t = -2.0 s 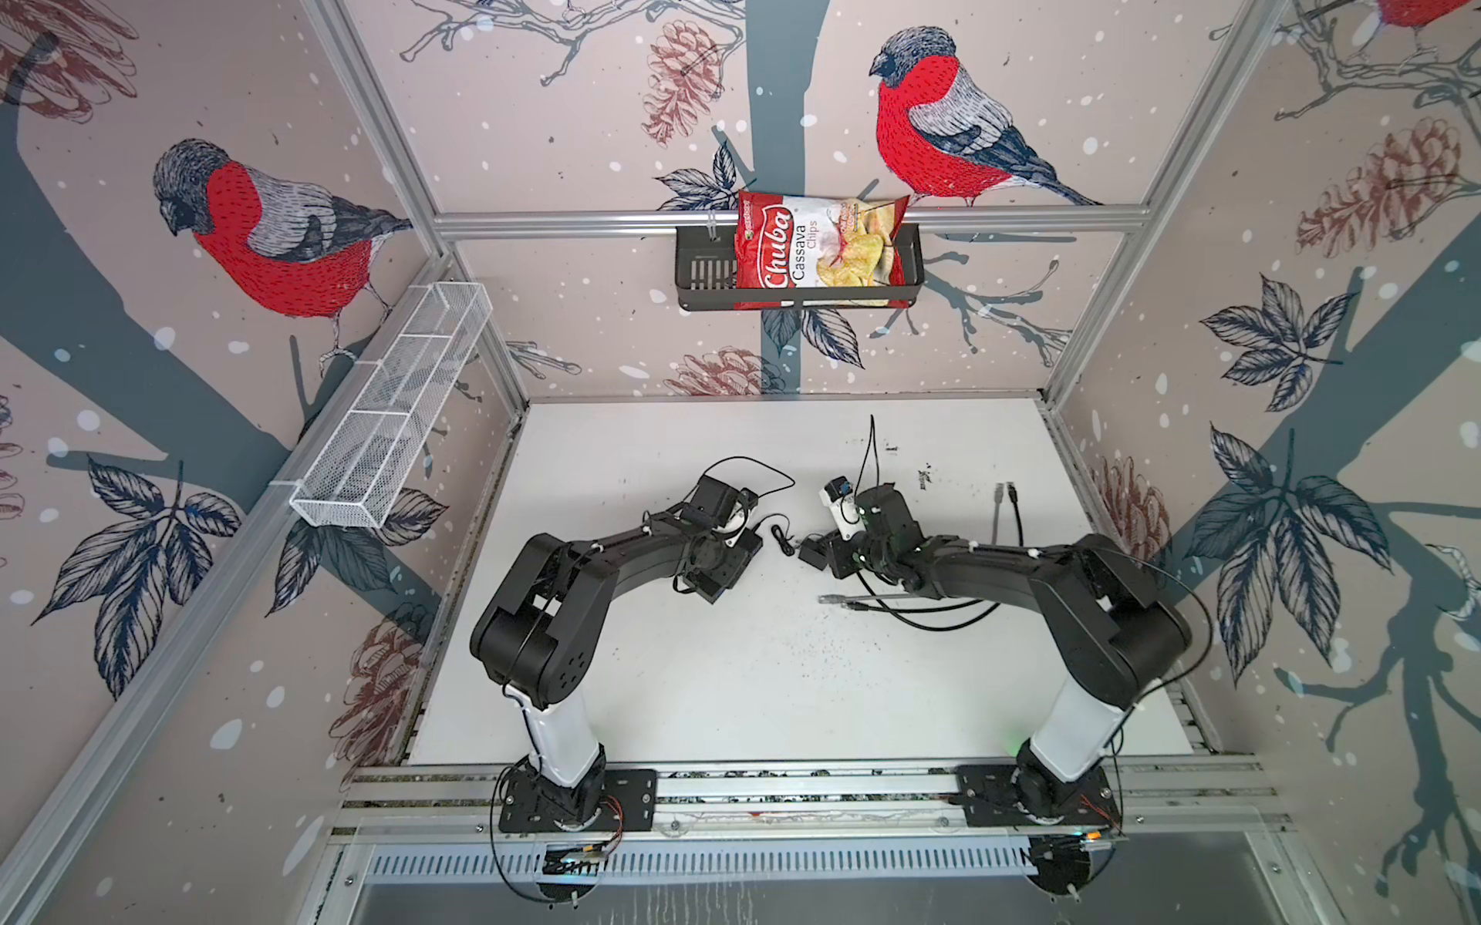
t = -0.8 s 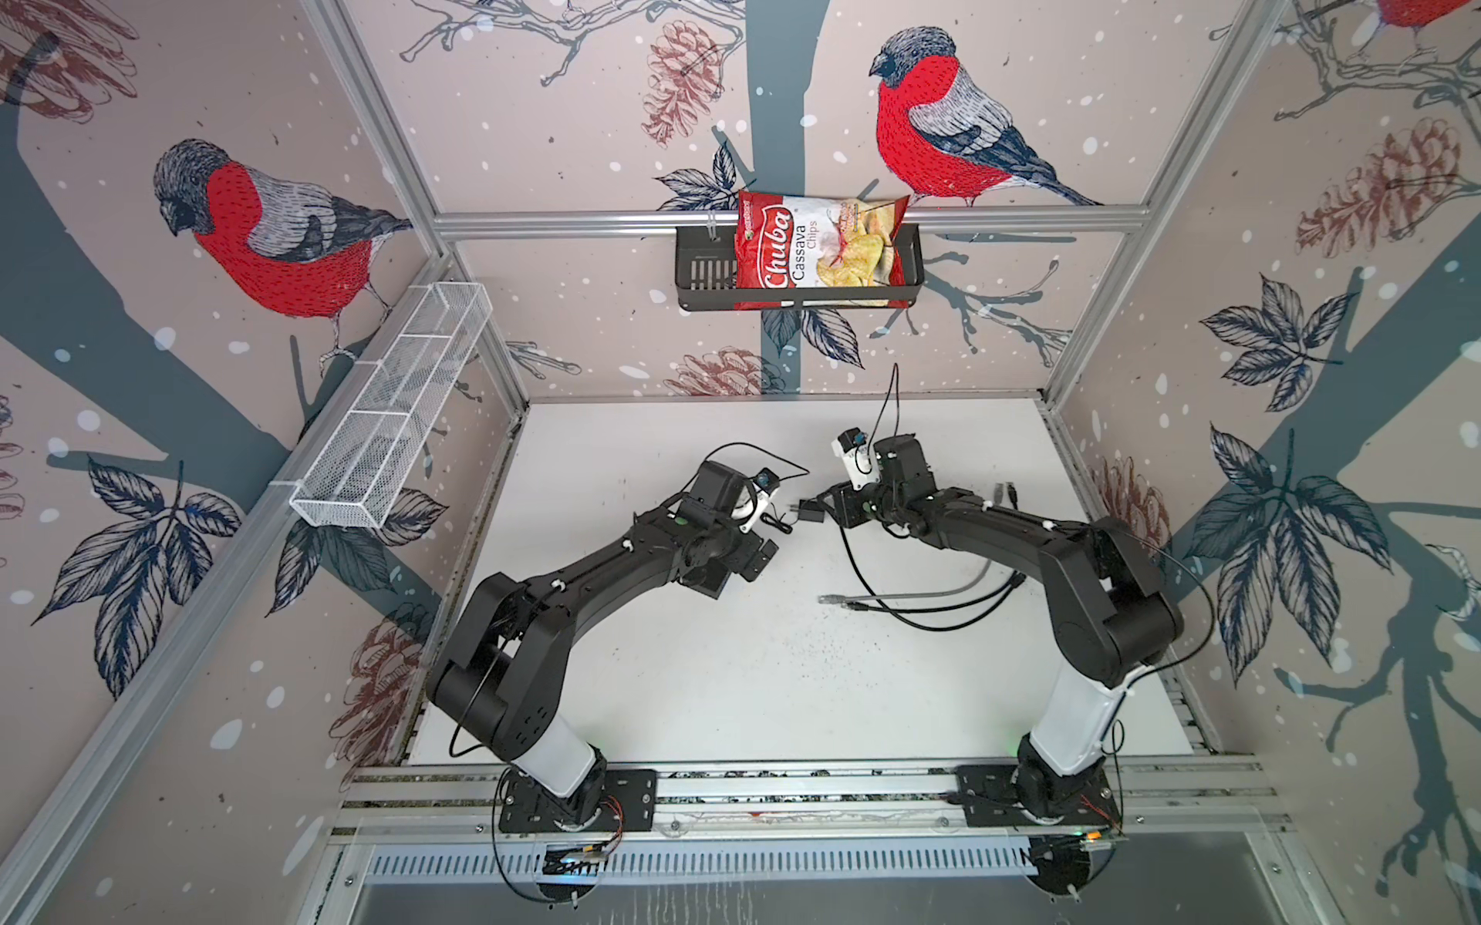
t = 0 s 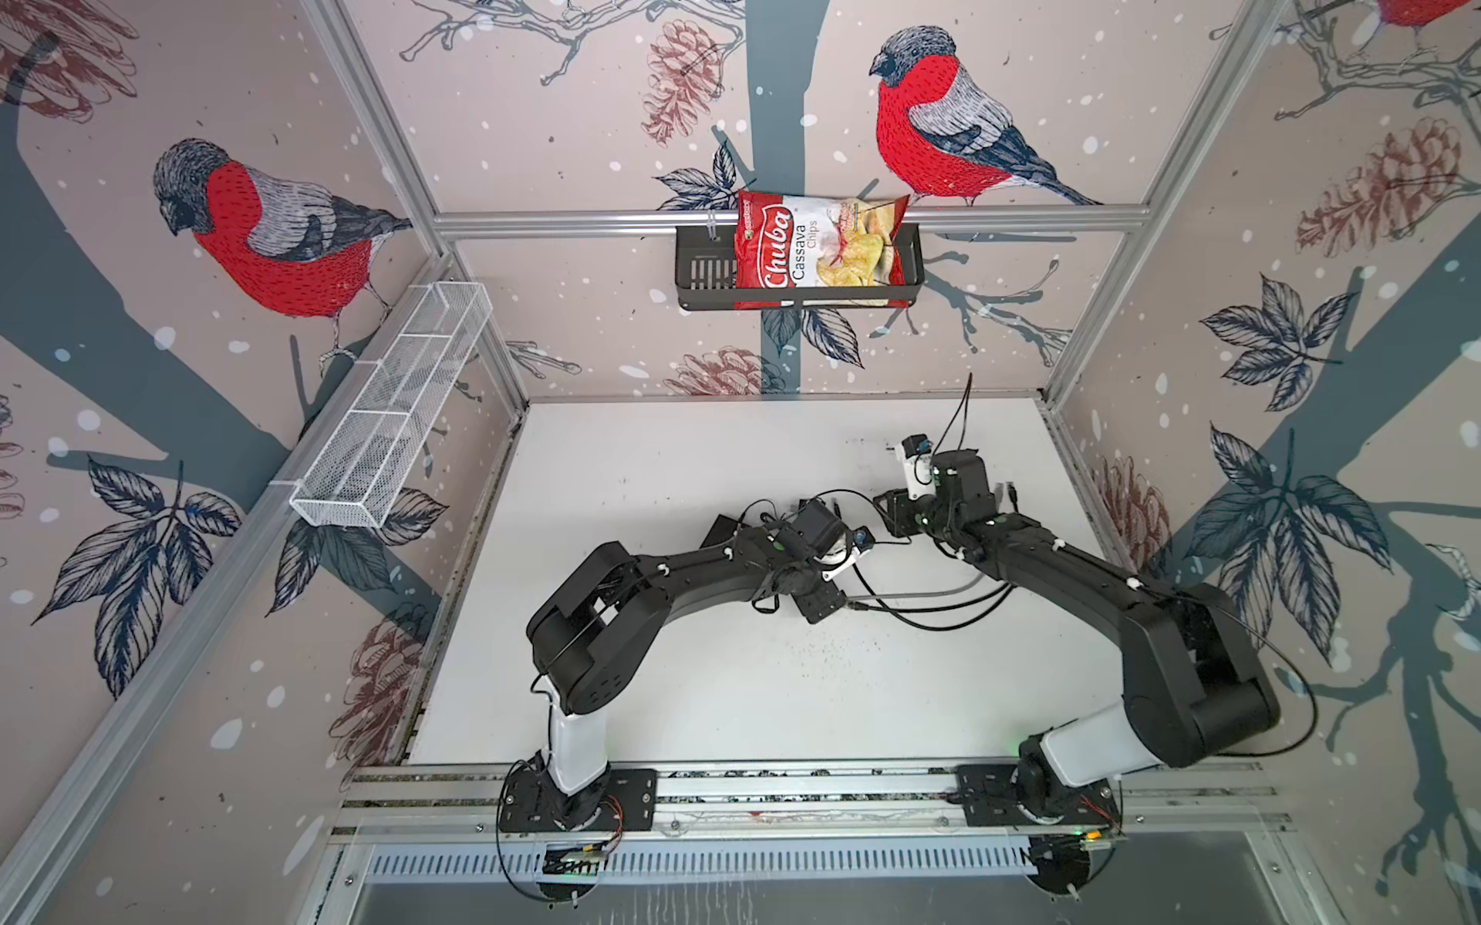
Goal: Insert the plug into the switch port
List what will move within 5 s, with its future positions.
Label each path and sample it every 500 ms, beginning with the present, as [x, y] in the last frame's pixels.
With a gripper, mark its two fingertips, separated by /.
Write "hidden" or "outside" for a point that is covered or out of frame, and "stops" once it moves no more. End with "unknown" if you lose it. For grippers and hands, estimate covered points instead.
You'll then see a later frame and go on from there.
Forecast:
grey network cable: [940, 580] [940, 580] [940, 580] [940, 580] [937, 569] [930, 560] [914, 555] [911, 552] [909, 550] [914, 552] [923, 559]
robot's left gripper: [813, 564]/[836, 603] [835, 575]/[851, 606] [839, 582]/[852, 612] [826, 591]/[833, 608] [821, 592]/[824, 598] [816, 578]/[819, 583] [816, 566]/[818, 571] [815, 565]/[817, 570] [811, 562]/[813, 567] [811, 556]/[813, 561] [797, 580]/[804, 590]
robot's right gripper: [876, 502]/[895, 498] [890, 507]/[908, 505] [894, 514]/[912, 512] [890, 515]/[908, 513] [882, 520]/[898, 516] [861, 530]/[872, 523] [842, 558]/[849, 549] [827, 566]/[833, 555] [823, 572]/[829, 561] [820, 569]/[822, 564] [828, 552]/[839, 541]

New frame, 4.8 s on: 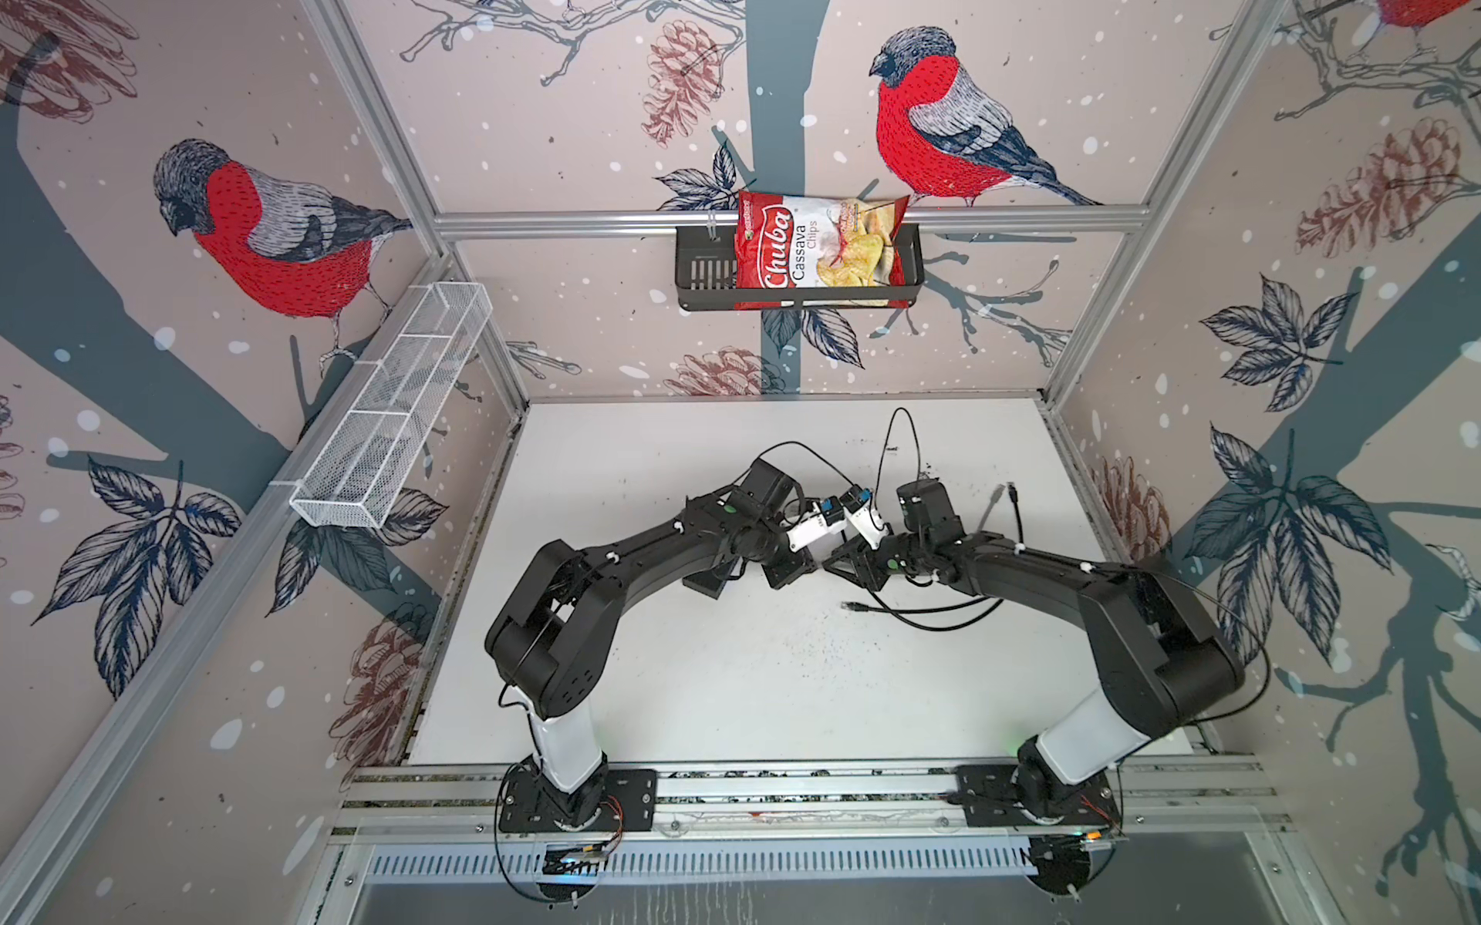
robot's left gripper: [810, 562]/[814, 570] [786, 570]/[804, 592] [755, 538]/[797, 571] [720, 532]/[771, 549] [718, 525]/[769, 543] [721, 527]/[770, 555] [731, 516]/[770, 559] [764, 522]/[781, 574] [791, 559]/[793, 600] [794, 548]/[795, 578] [789, 564]/[789, 581]
robot's right gripper: [824, 566]/[832, 556] [838, 549]/[850, 536] [844, 560]/[852, 542] [849, 590]/[853, 573] [857, 597]/[860, 581] [852, 583]/[852, 581] [859, 565]/[859, 562] [856, 576]/[856, 574] stops

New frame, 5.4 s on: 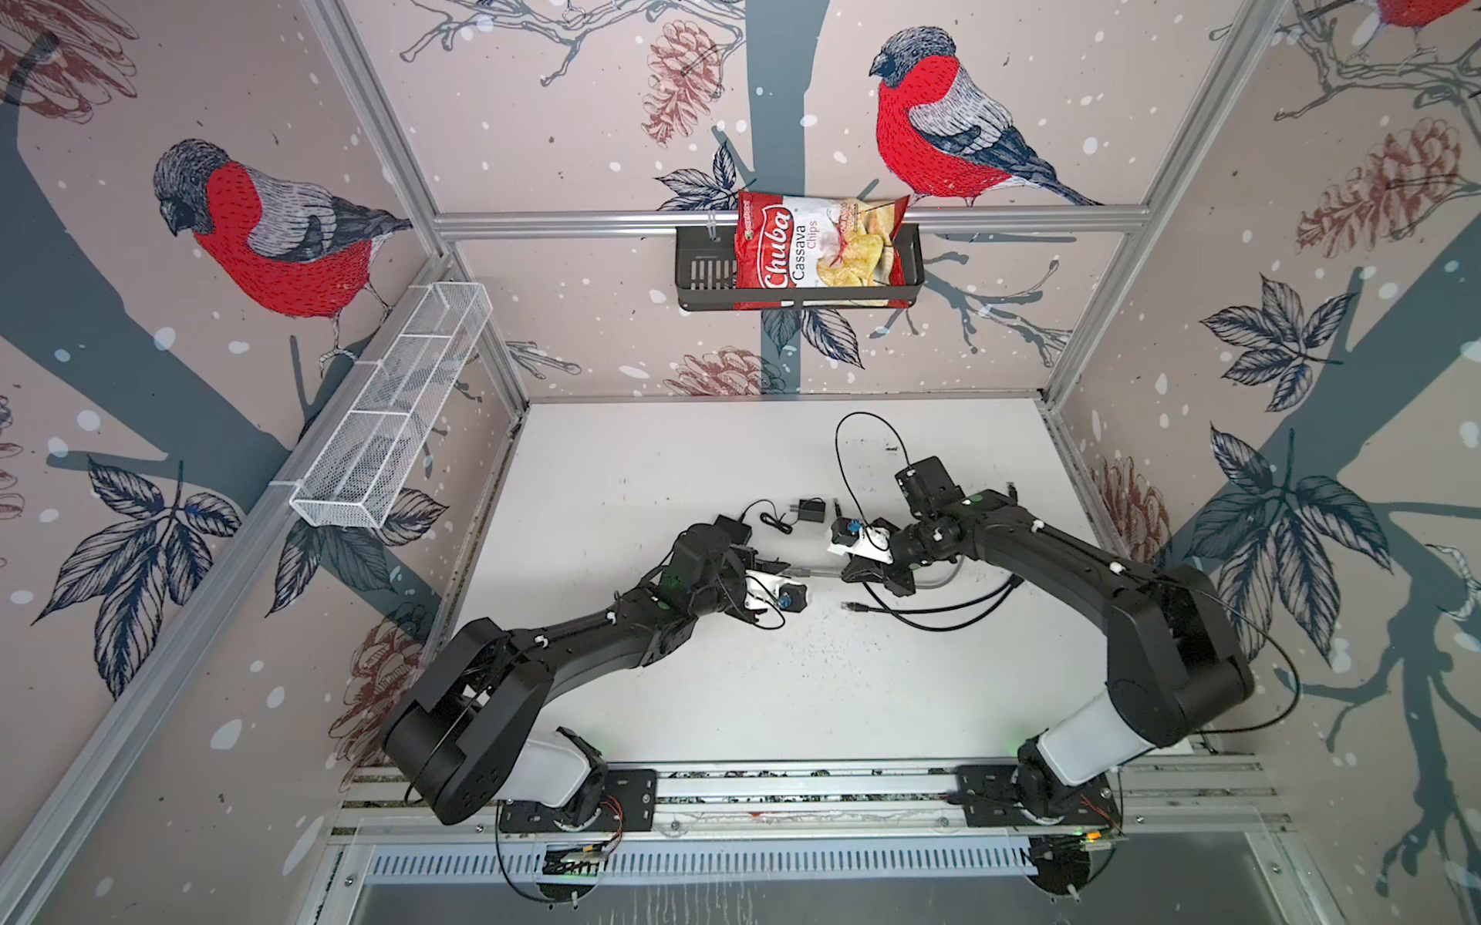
robot's right gripper: [845, 579]/[845, 577] [844, 582]/[843, 573] [848, 585]/[852, 544] [848, 507]/[883, 469] [862, 444]/[913, 428] [843, 520]/[886, 482] [826, 565]/[839, 523] [812, 585]/[815, 563] stops

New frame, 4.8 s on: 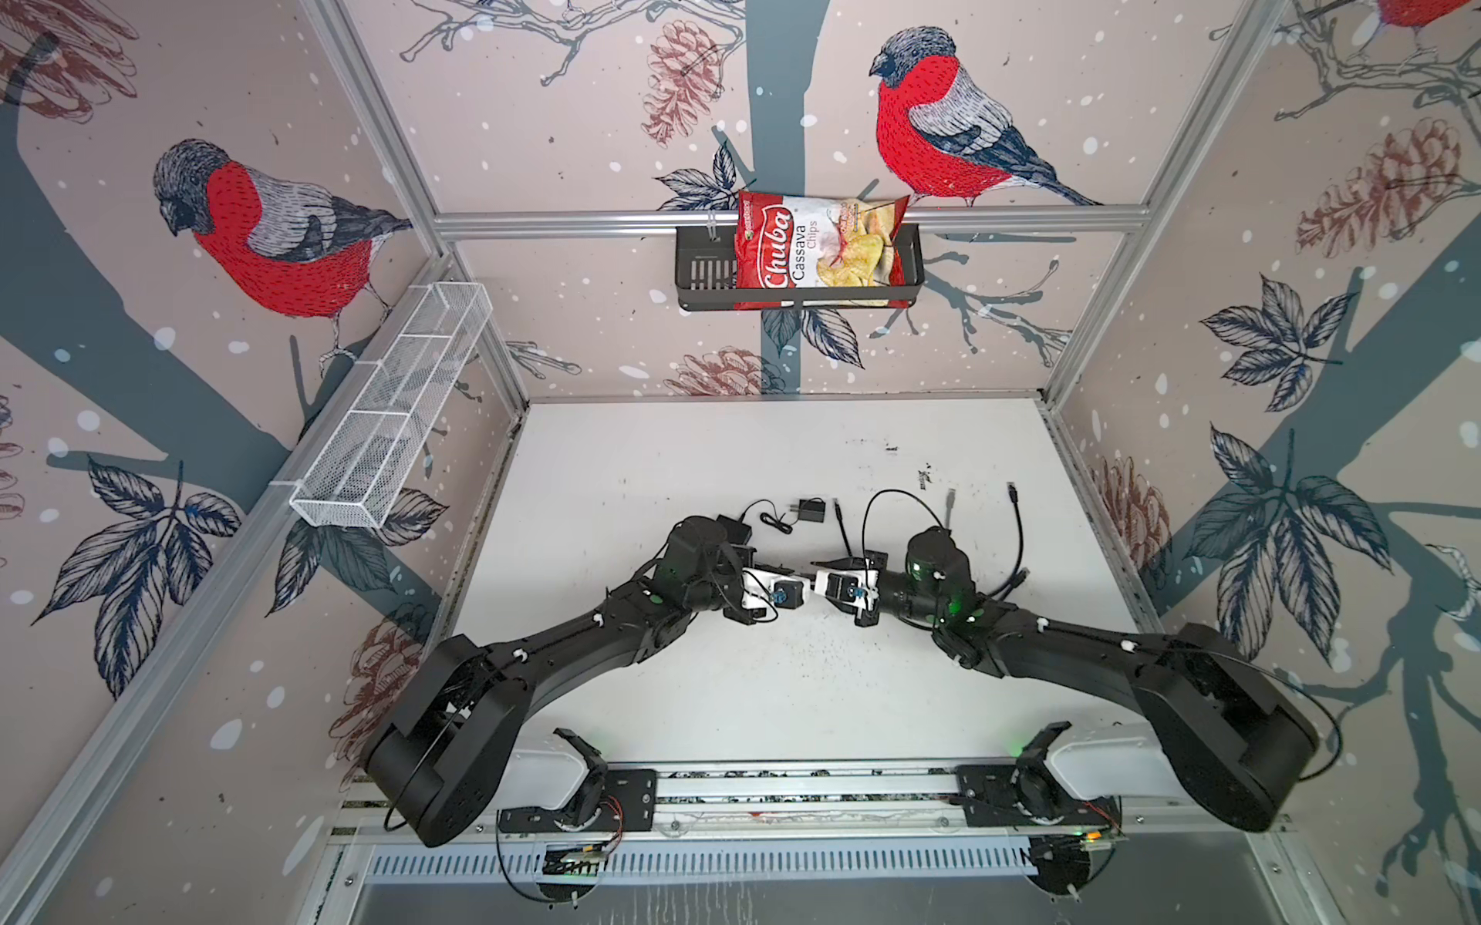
robot's left gripper: [792, 571]/[792, 579] [793, 570]/[793, 578] [793, 569]/[793, 577] [792, 559]/[793, 589] [751, 502]/[777, 556] [708, 466]/[756, 487] [674, 487]/[722, 489] [694, 509]/[734, 504] [708, 522]/[744, 514] [731, 529]/[765, 525] [728, 522]/[763, 518]
robot's right gripper: [810, 585]/[813, 564] [807, 584]/[810, 566] [804, 580]/[806, 567] [805, 576]/[806, 570] [801, 563]/[802, 558] [785, 548]/[786, 543] [775, 557]/[776, 552] [769, 558]/[771, 554] [763, 560]/[766, 556] [771, 570]/[773, 565] [767, 573]/[770, 569]

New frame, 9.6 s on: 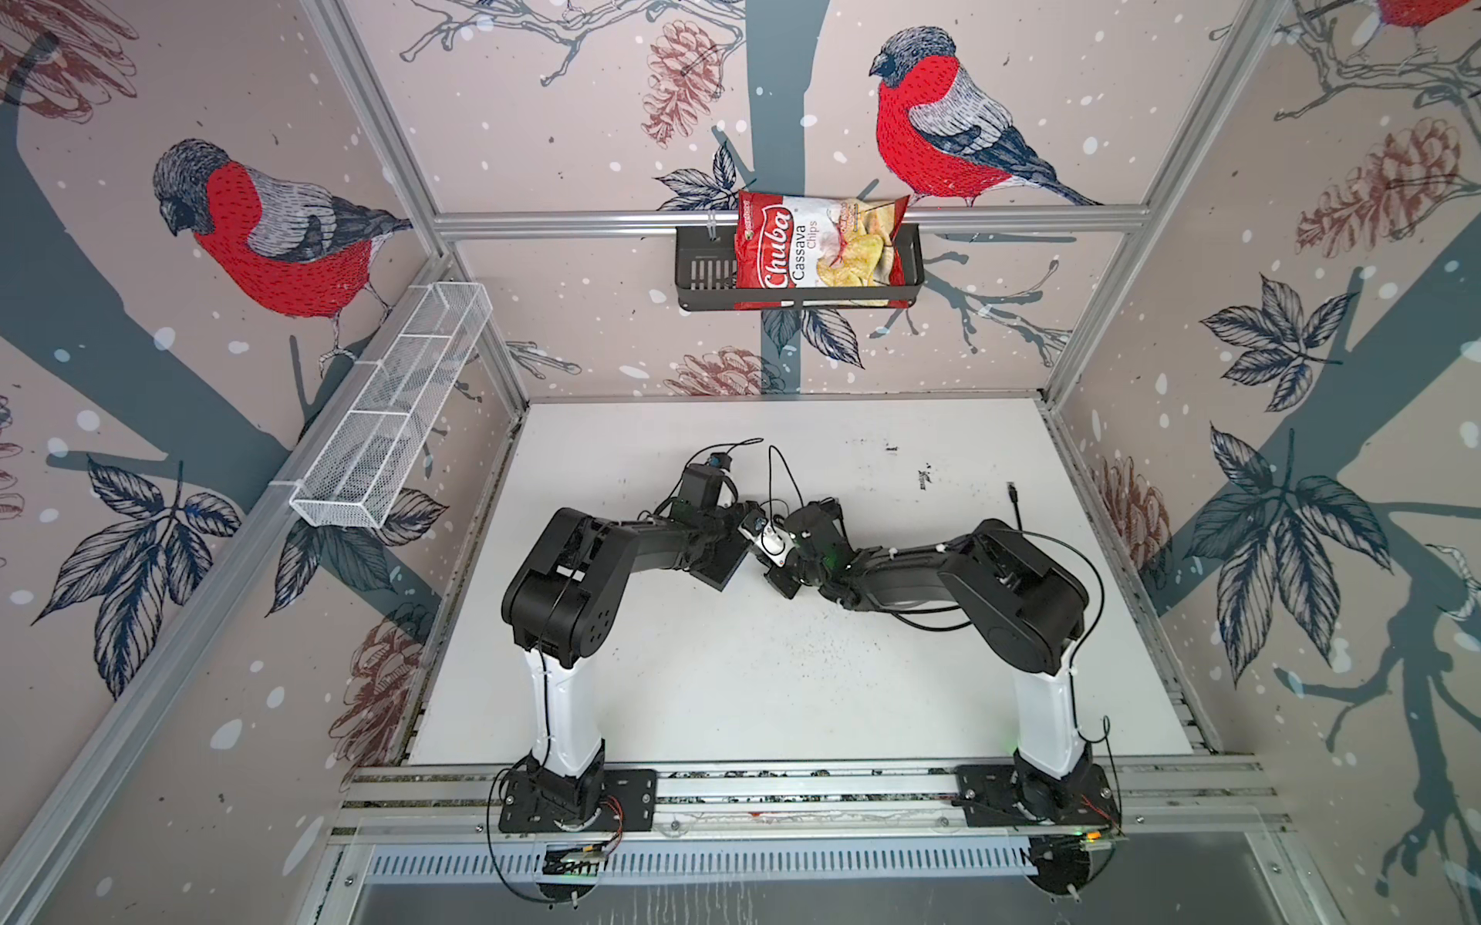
robot's left gripper: [734, 518]/[766, 519] [739, 518]/[771, 520] [746, 521]/[778, 524] [746, 518]/[778, 521] [752, 509]/[783, 514] stops

